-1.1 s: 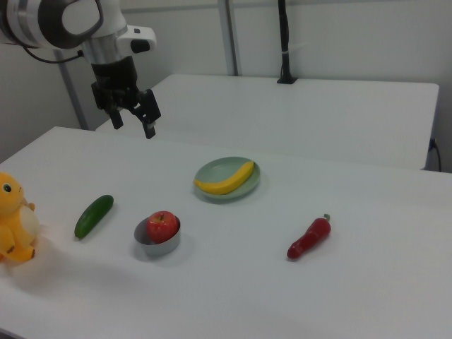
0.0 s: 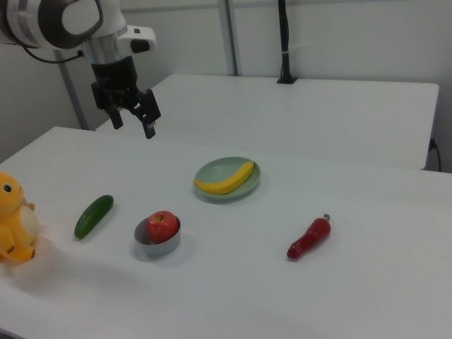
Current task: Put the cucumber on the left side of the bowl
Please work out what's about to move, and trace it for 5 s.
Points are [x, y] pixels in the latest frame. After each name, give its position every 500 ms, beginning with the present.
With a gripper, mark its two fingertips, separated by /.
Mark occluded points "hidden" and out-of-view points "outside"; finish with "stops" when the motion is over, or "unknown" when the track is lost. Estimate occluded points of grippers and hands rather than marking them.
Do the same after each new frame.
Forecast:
gripper: [151, 137]/[122, 128] [151, 137]/[122, 129] [149, 143]/[120, 135] [121, 154]/[91, 147] [88, 167]/[56, 160] [90, 183]/[59, 177] [91, 196]/[61, 190] [88, 206]/[59, 199] [90, 214]/[61, 207] [97, 215]/[69, 209] [97, 223]/[78, 219]

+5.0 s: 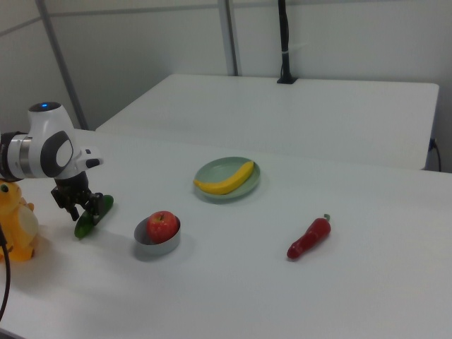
green cucumber: [94, 216] [96, 215] [100, 213] [109, 207] [117, 213] [120, 220] [120, 224] [120, 228] [122, 232] stops
gripper: [97, 223]/[78, 219] [96, 223]/[83, 221] [99, 219]/[86, 217] [108, 211]/[95, 209] [118, 220]/[105, 218] [120, 226]/[107, 223] [120, 230]/[107, 228] [119, 235]/[106, 232] [123, 239]/[108, 235] [126, 221]/[101, 215] [134, 167]/[110, 157]

